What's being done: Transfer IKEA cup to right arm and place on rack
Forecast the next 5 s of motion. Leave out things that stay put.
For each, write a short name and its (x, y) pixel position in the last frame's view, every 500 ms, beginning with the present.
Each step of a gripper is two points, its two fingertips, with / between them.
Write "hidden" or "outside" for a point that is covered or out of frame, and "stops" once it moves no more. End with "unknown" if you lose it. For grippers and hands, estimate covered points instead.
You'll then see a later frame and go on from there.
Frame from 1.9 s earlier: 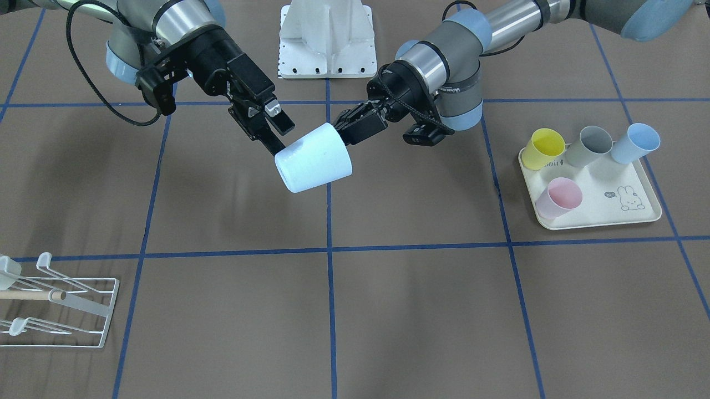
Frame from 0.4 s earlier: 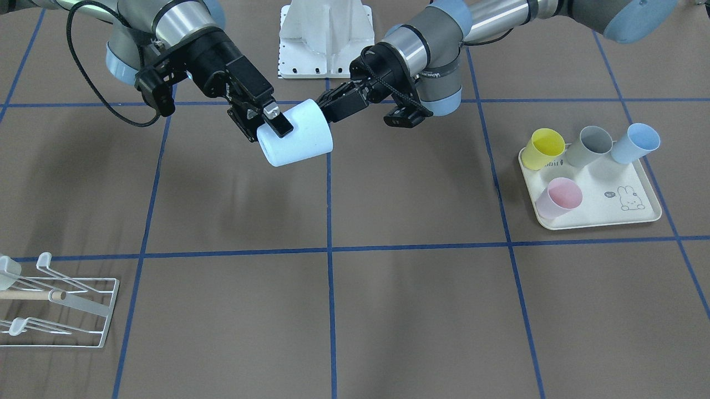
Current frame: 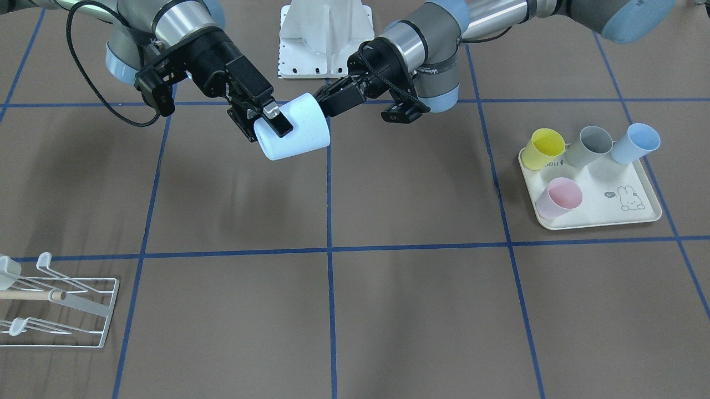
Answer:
light blue cup: (292, 126) (291, 126) (287, 128) (281, 130) (274, 133) (220, 160) (135, 203) (87, 219) (45, 229) (3, 240) (3, 247)
robot's left gripper: (296, 126)/(296, 126) (295, 126)/(295, 126) (294, 126)/(295, 126) (290, 124)/(293, 125) (289, 118)/(307, 119) (293, 115)/(309, 110) (304, 131)/(309, 117) (329, 166)/(316, 151) (379, 176)/(361, 163) (389, 177)/(371, 163) (390, 178)/(372, 165)
robot's right gripper: (288, 134)/(280, 154) (288, 134)/(280, 154) (289, 134)/(281, 154) (291, 144)/(284, 158) (279, 148)/(275, 162) (194, 193)/(193, 206) (58, 258)/(46, 262) outside outside outside outside

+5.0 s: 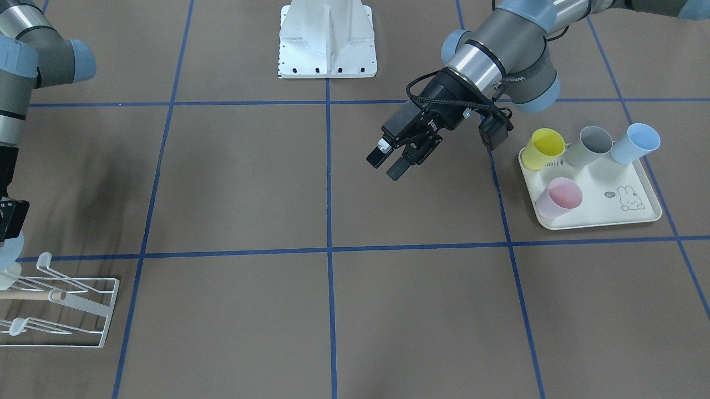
light blue cup: (3, 247) (3, 251) (3, 255) (6, 259) (8, 262) (9, 263) (10, 263) (15, 262) (20, 262) stops
robot's left gripper: (390, 178)/(372, 165) (390, 179)/(372, 166) (391, 180)/(372, 168) (393, 182)/(375, 171) (394, 183)/(376, 173) (394, 183)/(376, 173) (394, 184)/(376, 174) (394, 184)/(376, 174) (396, 182)/(378, 172) (445, 173)/(421, 159) (541, 162)/(510, 149)
robot's right gripper: outside outside outside outside outside outside outside (2, 272)/outside (2, 264)/outside (19, 217)/outside (80, 168)/(39, 174)

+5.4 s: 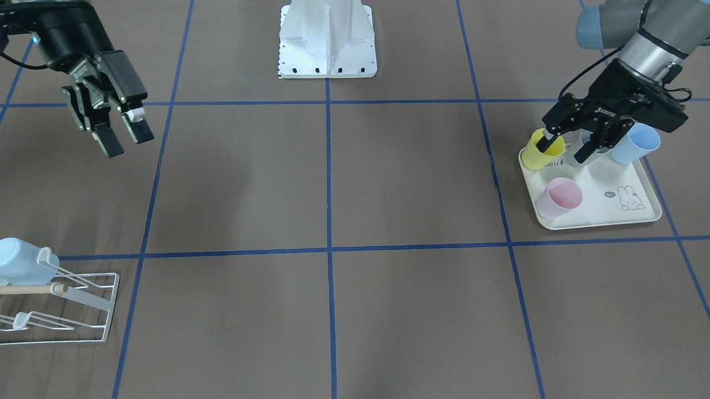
pink cup: (559, 197) (559, 197) (559, 197) (559, 197) (559, 197) (559, 197) (559, 196) (560, 190) (561, 184) (557, 183) (539, 197)
robot's left gripper: (582, 162)/(545, 152) (607, 180)/(567, 172) (616, 198)/(576, 191) (617, 211)/(578, 204) (616, 211)/(577, 203) (613, 208)/(574, 200) (603, 204)/(565, 196) (596, 201)/(560, 193) (575, 198)/(571, 197) (588, 181)/(586, 180) (608, 197)/(607, 197)
robot's right gripper: (165, 137)/(137, 151) (224, 127)/(198, 142) (236, 130)/(209, 145) (238, 135)/(211, 149) (238, 133)/(211, 148) (237, 133)/(209, 148) stops

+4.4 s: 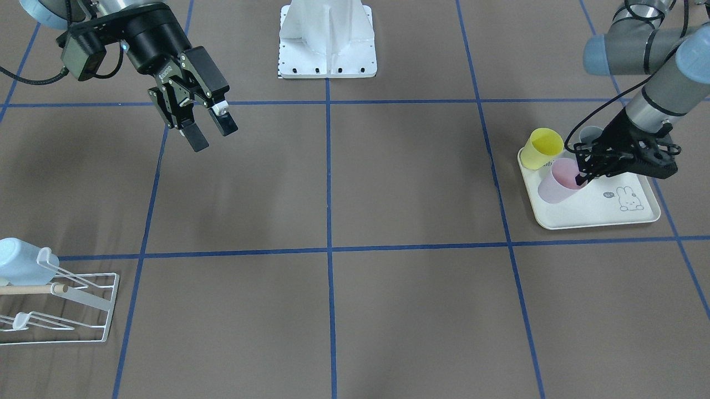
pink cup: (561, 180) (543, 194) (524, 208) (481, 194) (424, 165) (367, 136) (337, 125) (317, 121) (298, 116) (286, 110) (280, 106)
robot's left gripper: (579, 184)/(578, 183) (611, 190)/(610, 190) (551, 209)/(550, 209) (467, 201)/(466, 201) (421, 167)/(421, 167) (365, 135)/(365, 135) (330, 120)/(330, 120) (313, 120)/(313, 119) (302, 116)/(302, 116) (291, 109)/(292, 109) (283, 103)/(283, 103)
robot's right gripper: (232, 134)/(205, 149) (231, 134)/(204, 149) (234, 132)/(208, 147) (236, 129)/(211, 144) (241, 112)/(221, 133) (256, 93)/(244, 120) (262, 89)/(251, 117) (264, 90)/(254, 116) (265, 92)/(255, 118) (266, 94)/(255, 119) (271, 96)/(259, 121)

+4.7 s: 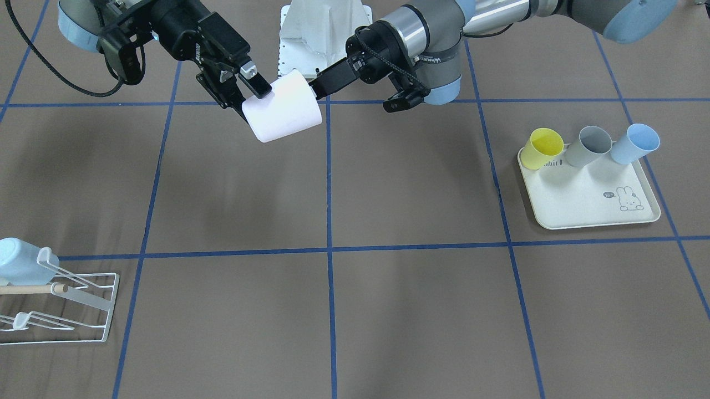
pink cup: (282, 107) (279, 105) (276, 103) (268, 104) (204, 145) (139, 186) (98, 208) (66, 222) (34, 237) (29, 244) (30, 249)
robot's left gripper: (289, 108)/(289, 107) (279, 100)/(280, 100) (275, 98)/(275, 98) (269, 95)/(277, 89) (273, 95)/(286, 85) (290, 110)/(295, 90) (340, 154)/(332, 133) (382, 180)/(367, 162) (389, 184)/(374, 167) stops
robot's right gripper: (267, 95)/(256, 120) (271, 96)/(260, 121) (272, 99)/(262, 122) (276, 104)/(268, 121) (247, 116)/(242, 134) (160, 181)/(151, 195) (82, 235)/(53, 237) (31, 255)/outside (38, 252)/outside (41, 264)/outside (41, 268)/(0, 250)

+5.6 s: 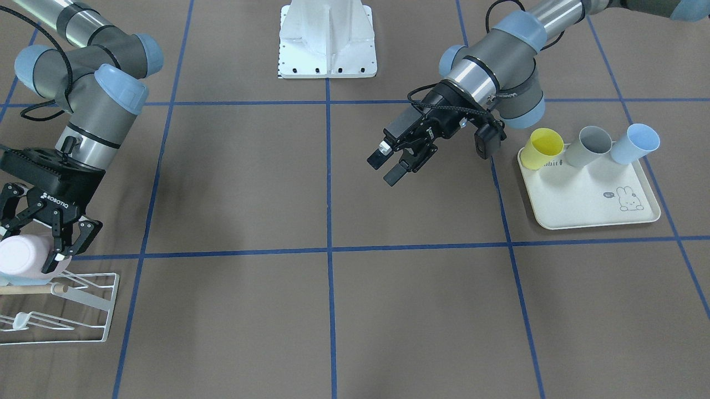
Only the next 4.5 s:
pink cup: (31, 255) (46, 257) (61, 260) stops
robot's left gripper: (386, 183)/(371, 166) (387, 183)/(372, 166) (387, 183)/(373, 166) (402, 193)/(383, 178) (501, 202)/(474, 188) (616, 178)/(578, 165) (668, 155)/(627, 143) (693, 154)/(651, 140) (697, 148)/(656, 135) (695, 150)/(655, 137)
robot's right gripper: (50, 271)/(10, 253) (59, 270)/(20, 253) (71, 267)/(19, 245) (86, 236)/(33, 220) (138, 176)/(94, 173) (187, 138)/(156, 145) (202, 137)/(178, 148) (213, 146)/(191, 157) stops

